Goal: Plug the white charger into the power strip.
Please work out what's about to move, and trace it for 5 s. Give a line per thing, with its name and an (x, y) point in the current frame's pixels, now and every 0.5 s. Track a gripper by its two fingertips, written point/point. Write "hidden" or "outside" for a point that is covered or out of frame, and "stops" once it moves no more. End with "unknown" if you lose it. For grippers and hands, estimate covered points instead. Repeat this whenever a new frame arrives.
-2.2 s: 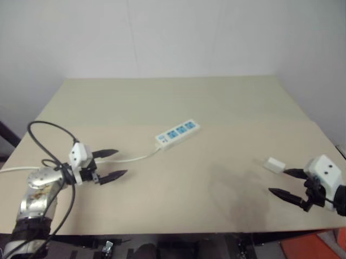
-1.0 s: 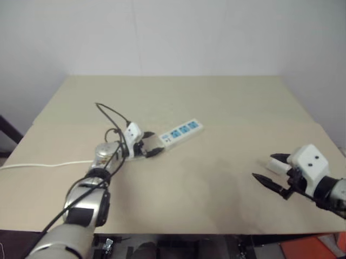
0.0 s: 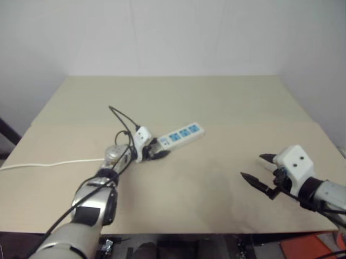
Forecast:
white power strip with blue sockets: (181, 137) (177, 147) (174, 153) (175, 154) (175, 154) (181, 157) (186, 161) (186, 161) (186, 161) (186, 162) (188, 170)
white charger: (277, 166) hidden hidden hidden hidden (280, 168) (280, 168) (280, 168) (281, 168) (275, 162) (230, 142)
left gripper: (160, 139)/(170, 152) (157, 145)/(166, 161) (155, 149)/(164, 166) (155, 149)/(163, 166) (156, 150)/(163, 166) (161, 153)/(166, 170) (166, 155)/(170, 173) (166, 155)/(170, 173) (166, 156)/(170, 173) (166, 156)/(170, 174) (167, 160)/(169, 180)
right gripper: (259, 156)/(240, 173) (250, 158)/(233, 175) (247, 159)/(230, 176) (250, 155)/(234, 174) (253, 152)/(237, 172) (263, 144)/(250, 162) (271, 149)/(261, 165) (275, 156)/(266, 171) (276, 159)/(267, 171) (268, 155)/(262, 162) (224, 135)/(218, 142)

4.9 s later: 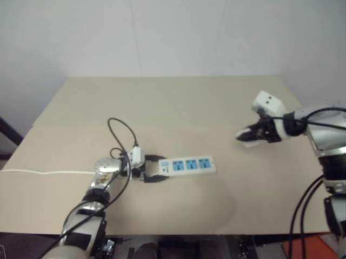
white power strip with blue sockets: (188, 166) (187, 174) stops
white charger: (249, 138) (200, 152) (182, 160) (177, 161) (177, 163) stops
left gripper: (167, 158)/(170, 177) (167, 163)/(167, 183) (166, 163)/(166, 183) (166, 163)/(166, 183) (166, 164)/(166, 184) (166, 164)/(166, 184) (165, 165)/(165, 185) (166, 165)/(166, 185) (161, 158)/(162, 179) (144, 151)/(147, 176) (124, 162)/(128, 187)
right gripper: (242, 131)/(236, 139) (196, 143)/(191, 151) (178, 152)/(174, 160) (173, 153)/(170, 160) (174, 155)/(170, 164) (173, 157)/(170, 167) (171, 158)/(168, 168) (172, 157)/(169, 171) (180, 157)/(177, 177) (209, 162)/(206, 183) (255, 169)/(249, 192)

